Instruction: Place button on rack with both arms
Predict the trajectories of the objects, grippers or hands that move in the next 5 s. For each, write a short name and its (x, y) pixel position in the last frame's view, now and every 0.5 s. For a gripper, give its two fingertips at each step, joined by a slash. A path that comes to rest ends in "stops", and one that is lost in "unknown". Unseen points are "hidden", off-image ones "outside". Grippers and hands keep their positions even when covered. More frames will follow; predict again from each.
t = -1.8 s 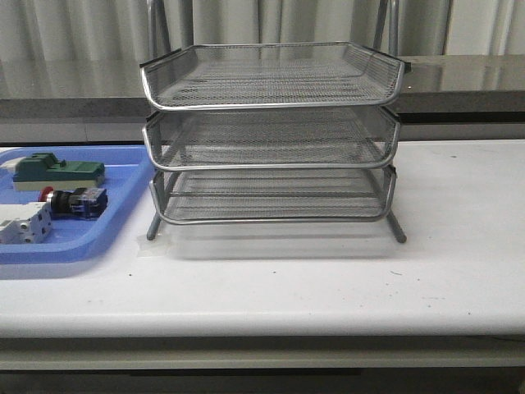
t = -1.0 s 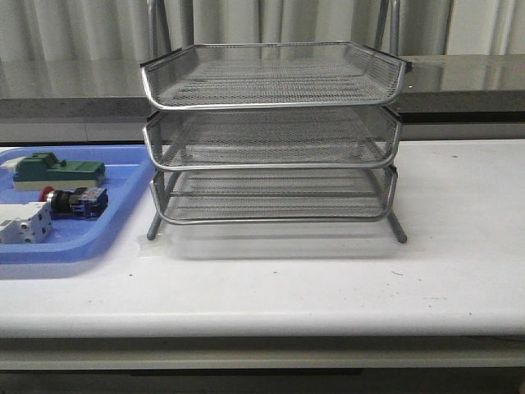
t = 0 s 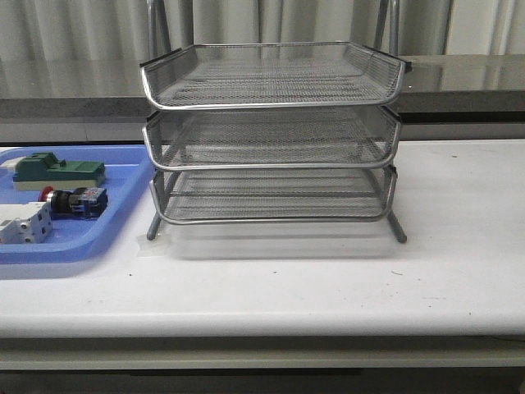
silver mesh sliding tray: (272, 138) (272, 138) (272, 138) (272, 138) (272, 138) (272, 140) (272, 154) (273, 170) (274, 179) stops
robot's right gripper: outside outside (435, 97)/(475, 135) (368, 139)/(395, 175) (354, 157)/(371, 181) (355, 163)/(364, 176) (375, 221)/(384, 236) (396, 234)/(406, 250) (389, 234)/(431, 285) (467, 234)/outside outside

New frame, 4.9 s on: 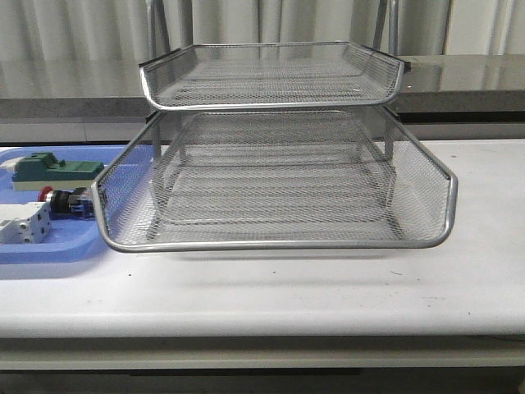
robot's left gripper: outside outside outside outside outside outside outside outside outside outside outside/(18, 71)

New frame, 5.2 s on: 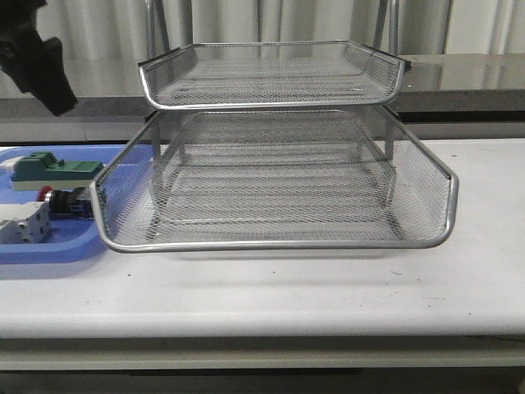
red push button switch: (73, 202) (73, 202) (73, 202) (73, 202) (60, 160) (47, 118) (51, 85) (124, 89) (197, 92) (243, 114) (248, 163)
robot's left gripper: (43, 89)/(63, 109) (80, 155)/(81, 181) (89, 183)/(92, 211) (92, 193)/(95, 222) (93, 202)/(94, 216) (77, 130)/(79, 142) (66, 59)/(69, 70) (175, 12)/(181, 22) (289, 62)/(295, 75) (293, 128)/(299, 143) (293, 168)/(301, 186)

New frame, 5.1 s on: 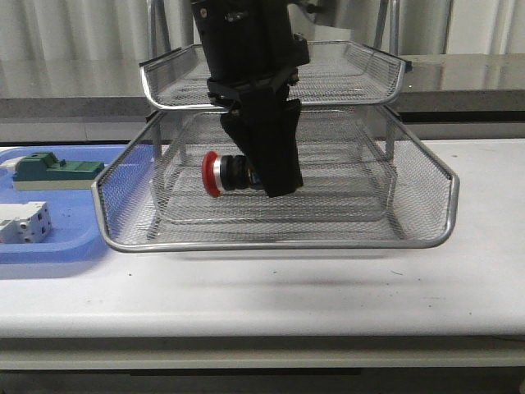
robot's left gripper: (293, 166)/(302, 188) (291, 146)/(305, 170) outside outside outside outside outside outside outside stops
robot's right gripper: outside outside outside outside outside outside outside outside outside outside (478, 135)/(478, 135)

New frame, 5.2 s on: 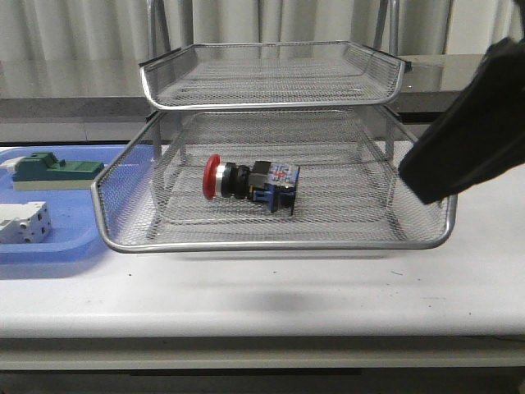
red push button switch: (251, 181) (251, 181) (252, 179) (253, 156) (255, 141) stops
silver mesh sliding tray: (274, 179) (274, 179) (274, 176) (273, 158) (273, 146) stops
robot's right gripper: (411, 188)/(411, 188) (319, 277)/(319, 277) (319, 292)/(319, 292) (301, 239)/(301, 239) (297, 204)/(297, 204) (304, 185)/(304, 185) (507, 66)/(507, 66) outside outside outside outside

